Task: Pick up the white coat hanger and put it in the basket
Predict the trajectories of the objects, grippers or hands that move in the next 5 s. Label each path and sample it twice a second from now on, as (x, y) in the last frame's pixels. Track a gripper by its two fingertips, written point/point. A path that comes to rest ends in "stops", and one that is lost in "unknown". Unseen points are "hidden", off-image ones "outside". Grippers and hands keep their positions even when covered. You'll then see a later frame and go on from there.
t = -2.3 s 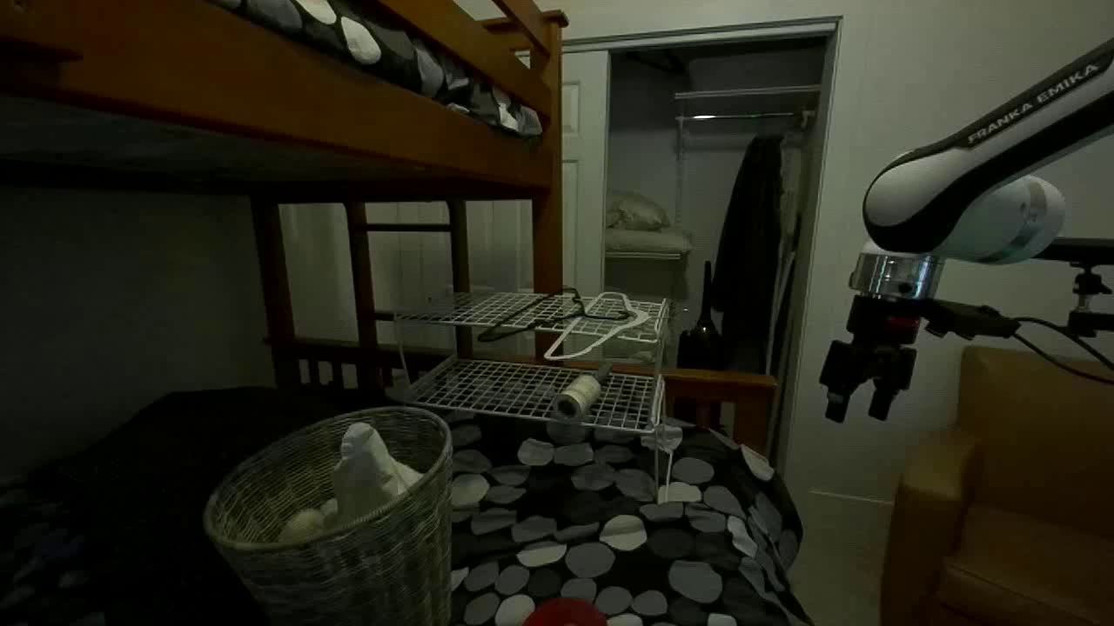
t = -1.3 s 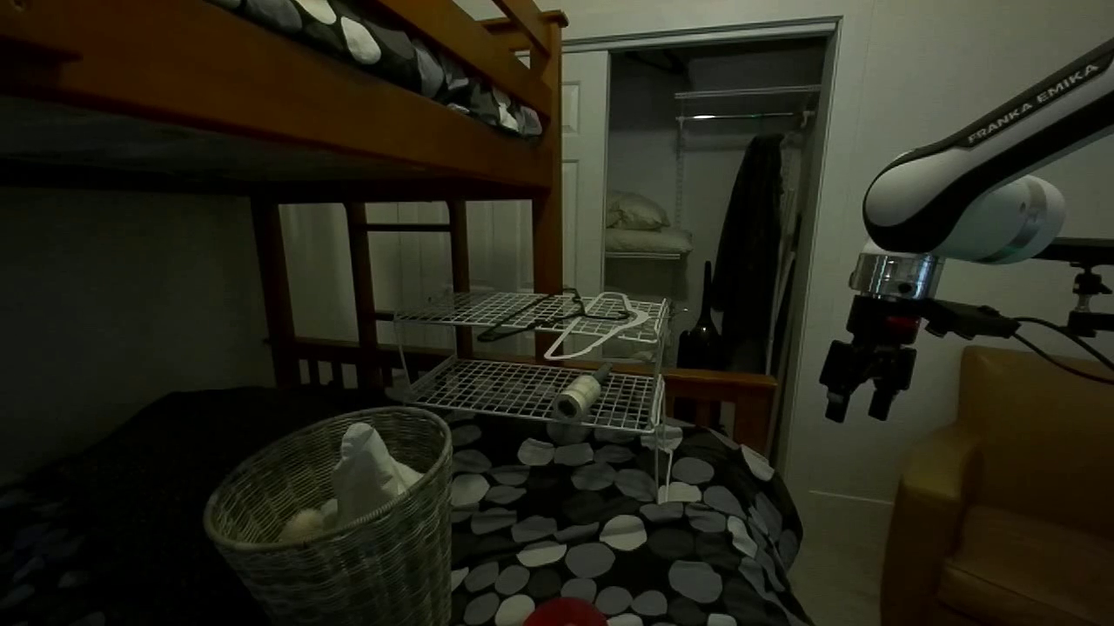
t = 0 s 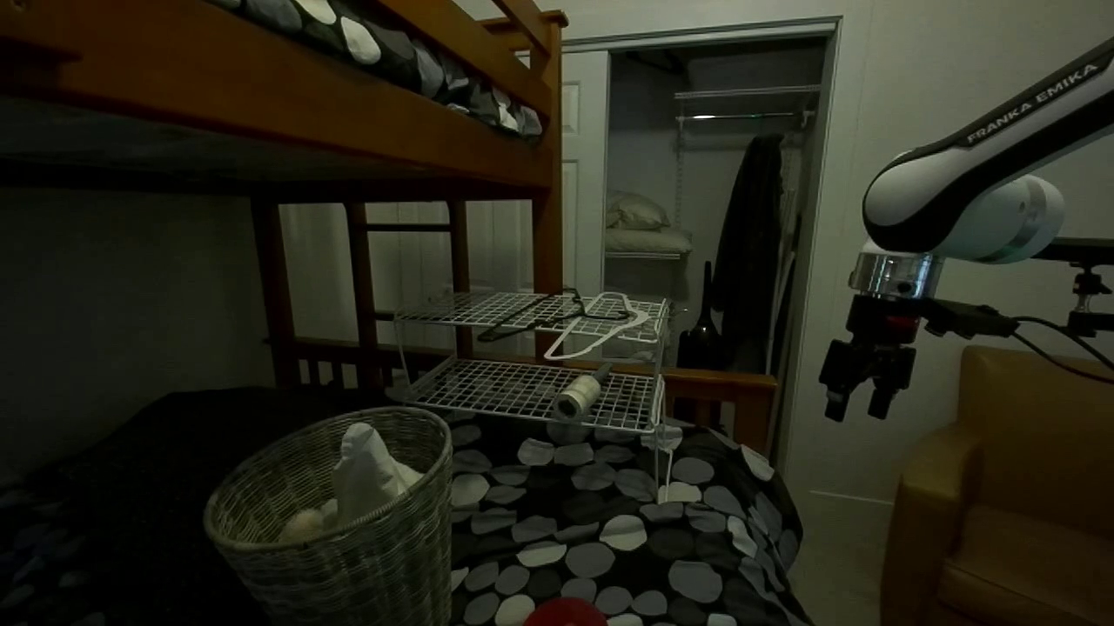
gripper: (874, 417)/(835, 421) (867, 342)/(825, 353) (876, 251)/(845, 275) (870, 249)/(840, 273) (812, 209)/(795, 234) (750, 212)/(737, 235) (718, 230)/(711, 252) (697, 246)/(694, 267) (692, 259)/(689, 281) (676, 288)/(665, 309) (668, 304)/(661, 314)

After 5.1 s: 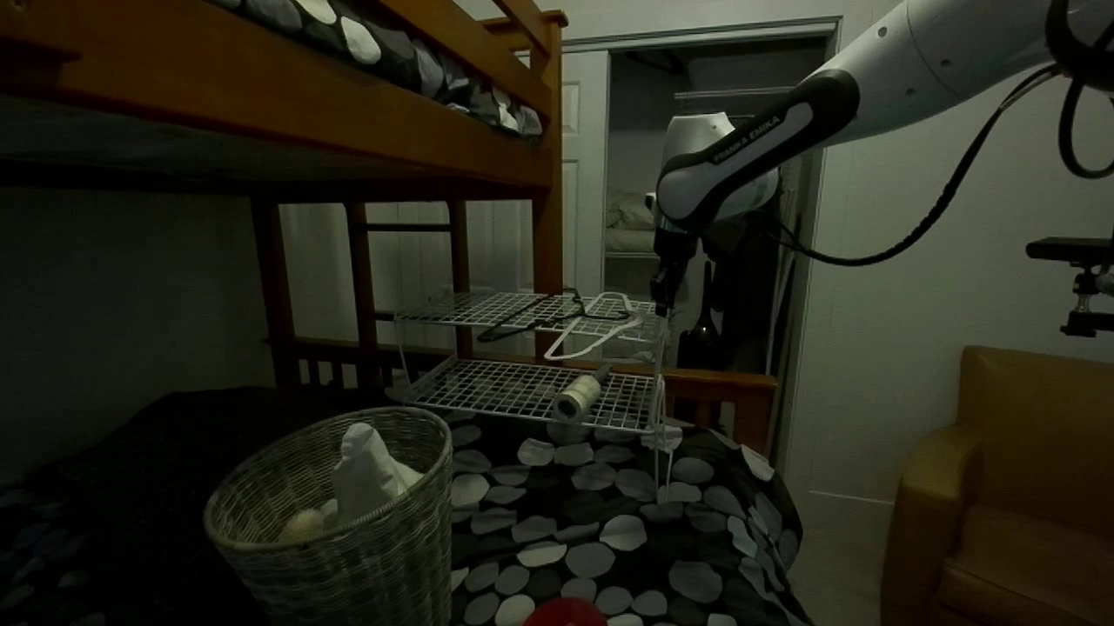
white coat hanger: (599, 323) (599, 322) (597, 308) (592, 283) (587, 253) (591, 243) (634, 313) (688, 296) (693, 266) (595, 254) (565, 238)
black coat hanger: (547, 313) (546, 313) (546, 310) (546, 300) (534, 286) (527, 280) (543, 308) stops
gripper: (668, 306)/(661, 315) (669, 312)/(663, 319) (665, 315)/(665, 316) (657, 279)/(656, 280) (649, 248)/(650, 249) (657, 230)/(657, 230) (691, 299)/(691, 300) (753, 294)/(753, 294) (771, 209)/(771, 210) (644, 223)/(645, 224) (634, 214)/(634, 215)

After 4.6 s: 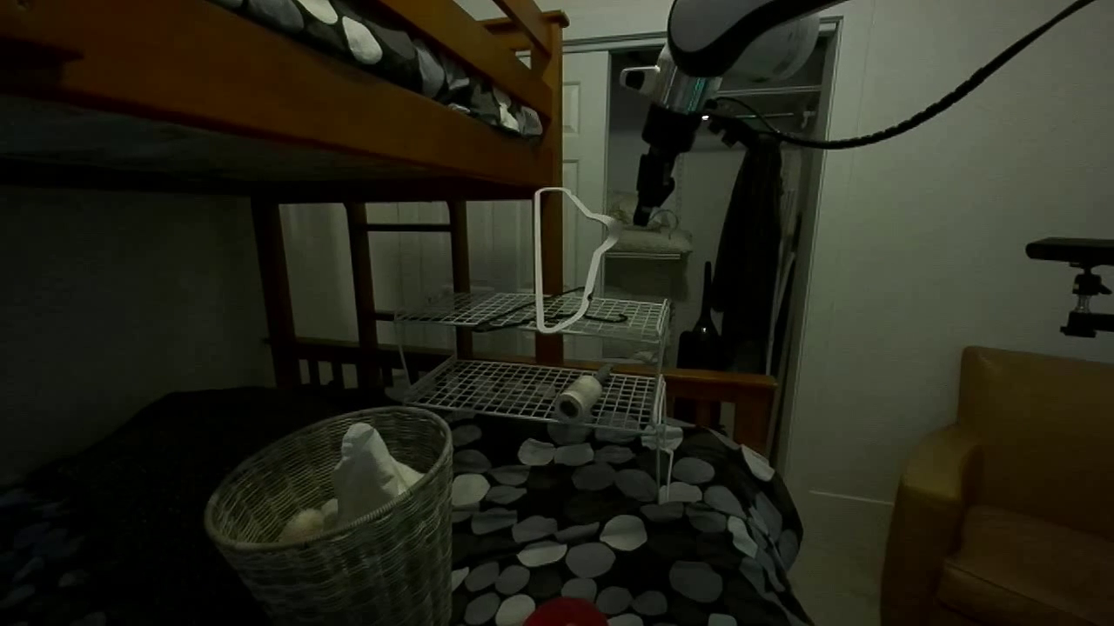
white coat hanger: (573, 254) (563, 234) (540, 256) (517, 281) (491, 307) (452, 343) (412, 378) (392, 399) (367, 413) (343, 442) (341, 442)
gripper: (640, 223)/(641, 224) (634, 213)/(634, 214) (613, 228)/(612, 229) (599, 239)/(598, 239) (571, 292)/(570, 293) (496, 321)/(496, 322) (475, 331)/(475, 331) (456, 328)/(457, 329) (431, 342)/(432, 344) (426, 332)/(439, 355) (528, 326)/(542, 357)

